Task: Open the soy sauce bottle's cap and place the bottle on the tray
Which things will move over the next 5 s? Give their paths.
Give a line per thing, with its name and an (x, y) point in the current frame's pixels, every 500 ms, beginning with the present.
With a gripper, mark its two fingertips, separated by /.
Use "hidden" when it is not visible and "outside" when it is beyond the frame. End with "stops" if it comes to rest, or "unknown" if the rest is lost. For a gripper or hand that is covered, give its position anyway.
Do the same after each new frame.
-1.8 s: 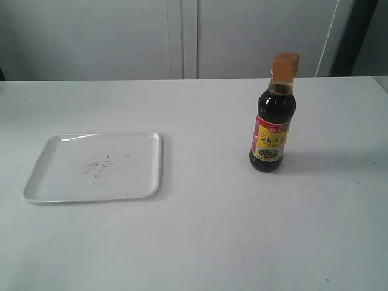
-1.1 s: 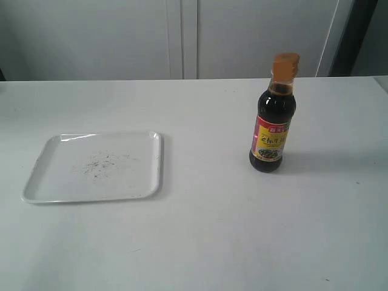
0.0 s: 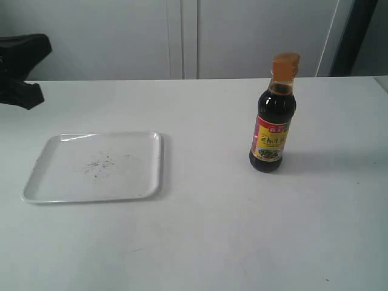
robot's left gripper: (49, 38)/(51, 39) (142, 43)/(144, 44) (208, 45)/(210, 46) (252, 33)/(260, 37) (266, 32)/(308, 51) (284, 38)/(325, 59) (294, 50)/(336, 70) (294, 36)/(338, 56) (289, 35)/(334, 52) (275, 86)/(314, 105) (273, 106)/(309, 127)

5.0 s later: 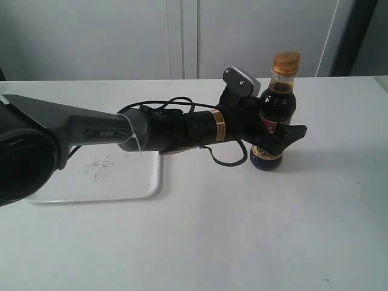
robot's left gripper: (273, 106)/(309, 127) (272, 107)/(308, 129) (272, 108)/(308, 129) (276, 110)/(301, 125) stops
robot's right gripper: outside outside outside outside outside outside outside outside outside outside (333, 58)/(333, 58)

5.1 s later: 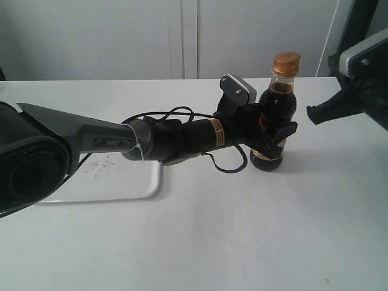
soy sauce bottle with orange flip cap: (275, 115) (275, 115) (274, 115) (273, 114) (273, 113) (274, 113) (274, 114) (267, 100) (244, 83) (156, 71) (99, 77)
robot's left gripper: (275, 111)/(299, 126) (275, 111)/(300, 127) (275, 111)/(300, 127) (274, 110)/(298, 126) (274, 111)/(298, 127) (275, 111)/(299, 128) (276, 110)/(300, 128) (275, 94)/(299, 115) (248, 83)/(273, 107) (152, 62)/(181, 81) (94, 78)/(127, 88)
robot's right gripper: (329, 63)/(329, 63) (305, 70)/(305, 69) (293, 64)/(293, 64) (276, 34)/(276, 34) outside (317, 27)/(317, 27) (339, 64)/(339, 64) (360, 87)/(360, 87) (356, 85)/(356, 85) (321, 88)/(321, 88) (312, 89)/(312, 89)

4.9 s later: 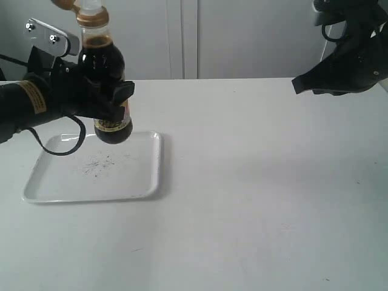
soy sauce bottle with orange flip cap: (104, 74) (80, 92) (84, 101) (87, 110) (90, 117) (90, 121) (88, 121) stops
robot's left gripper: (103, 72)/(135, 83) (78, 88)/(112, 93) (79, 96)/(112, 101) (83, 106)/(115, 111) (87, 115)/(118, 122) (86, 116)/(117, 122) (79, 115)/(122, 122) (77, 119)/(123, 128) (66, 106)/(115, 116) (43, 68)/(99, 78) (21, 28)/(84, 44)

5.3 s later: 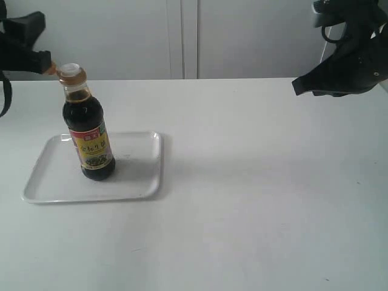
robot's left gripper: (2, 2)/(42, 10) outside (1, 26)/(3, 27) (52, 74)/(53, 77) outside outside outside outside outside outside outside
robot's right gripper: (312, 91)/(312, 91) (312, 92)/(312, 92) (310, 93)/(310, 93) (310, 88)/(310, 88) (308, 89)/(308, 89) (336, 107)/(336, 107) (374, 67)/(374, 67) outside outside stops

